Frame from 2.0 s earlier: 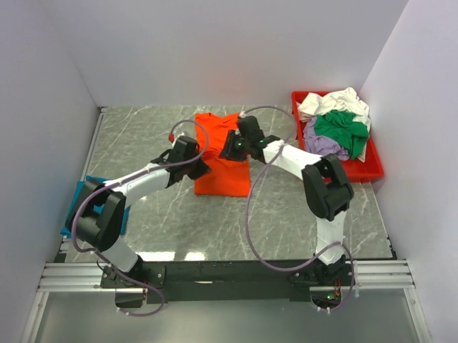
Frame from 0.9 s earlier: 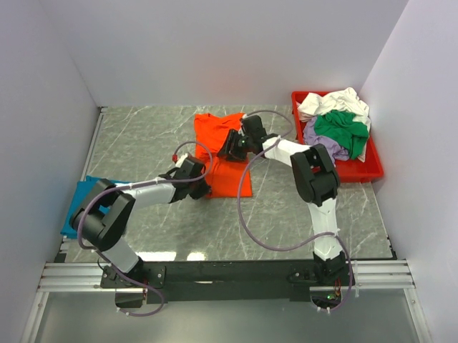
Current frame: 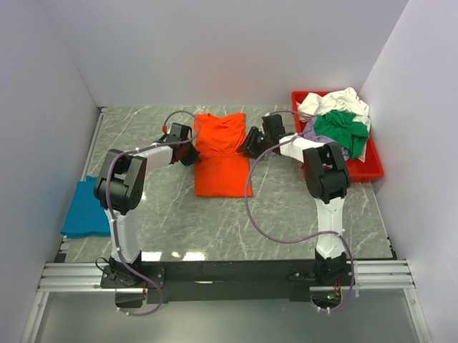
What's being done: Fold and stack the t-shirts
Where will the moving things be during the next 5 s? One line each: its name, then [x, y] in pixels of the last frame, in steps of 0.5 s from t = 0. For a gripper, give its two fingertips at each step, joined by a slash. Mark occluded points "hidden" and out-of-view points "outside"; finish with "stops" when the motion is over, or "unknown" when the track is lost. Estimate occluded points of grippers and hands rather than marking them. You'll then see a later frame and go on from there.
orange t-shirt: [222, 156] [222, 156] [222, 156] [222, 156] [222, 156] [222, 156] [222, 158] [223, 169] [225, 186] [225, 185] [222, 175]
robot's left gripper: [200, 159]/[200, 159] [194, 154]/[198, 151] [196, 182]/[199, 180] [195, 196]/[196, 195] [188, 199]/[195, 194] [196, 197]/[201, 193] [198, 195]/[199, 194] [197, 204]/[197, 204] [200, 233]/[200, 233] [201, 219]/[201, 219] [194, 181]/[194, 181]
robot's right gripper: [237, 152]/[242, 155] [242, 151]/[248, 155] [243, 183]/[249, 185] [245, 189]/[250, 192] [252, 194]/[260, 197] [249, 193]/[255, 197] [247, 193]/[248, 194] [253, 204]/[253, 204] [259, 227]/[259, 227] [263, 212]/[263, 212] [255, 175]/[255, 175]

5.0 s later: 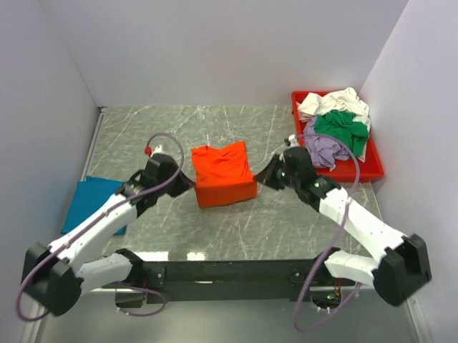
orange t-shirt: [223, 175] [221, 166] [219, 160] [221, 152] [224, 149] [225, 149] [223, 152] [224, 174] [225, 197] [224, 200] [223, 200]
robot's left gripper: [194, 183]/[194, 183] [192, 151]/[192, 151] [190, 142]/[191, 142] [194, 128]/[195, 127] [191, 132]/[196, 126] [214, 145]/[214, 145] [216, 162]/[216, 162] [217, 194]/[217, 194] [208, 205]/[210, 204] [201, 221]/[201, 221] [196, 212]/[199, 209]
robot's right gripper: [255, 178]/[255, 178] [249, 142]/[249, 142] [241, 138]/[241, 138] [247, 132]/[247, 132] [259, 133]/[265, 138] [230, 137]/[238, 140] [232, 158]/[240, 161] [237, 187]/[245, 188] [238, 203]/[247, 203] [232, 219]/[241, 218] [238, 216]/[247, 215]

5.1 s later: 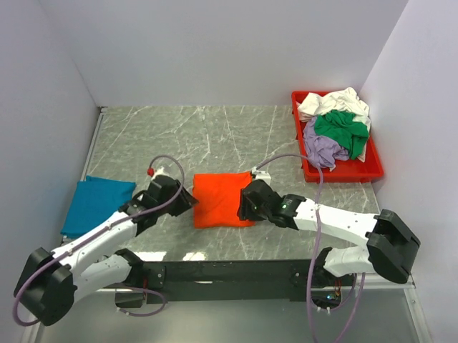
orange t-shirt: [223, 200] [223, 200] [223, 200] [211, 192] [193, 183] [145, 178] [122, 167] [120, 174] [108, 177] [106, 179] [104, 182]
robot's left gripper: [192, 205]/[197, 201] [187, 202]/[199, 195] [191, 192]/[200, 187] [199, 189]/[199, 189] [165, 171]/[165, 171] [119, 168]/[119, 168] [100, 149]/[100, 149] [93, 162]/[93, 162] [80, 162]/[80, 162] [77, 167]/[77, 167] [72, 171]/[72, 171]
robot's right gripper: [239, 213]/[249, 213] [241, 218]/[250, 218] [242, 219]/[251, 219] [246, 217]/[255, 217] [249, 216]/[258, 216] [246, 215]/[255, 215] stops

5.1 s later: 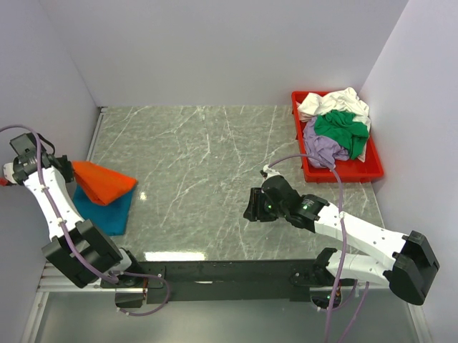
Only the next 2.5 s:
orange t-shirt: [103, 183] [102, 191] [96, 199] stops
robot's left gripper: [72, 172]/[72, 172] [74, 193]/[73, 192] [72, 211]/[69, 184] [133, 181]/[145, 158] [203, 201]/[225, 193] [206, 203]/[228, 197]
robot's right gripper: [244, 215]/[253, 215] [243, 216]/[253, 215] [243, 217]/[253, 216] [243, 213]/[254, 212] [248, 201]/[265, 200] [251, 200]/[269, 200]

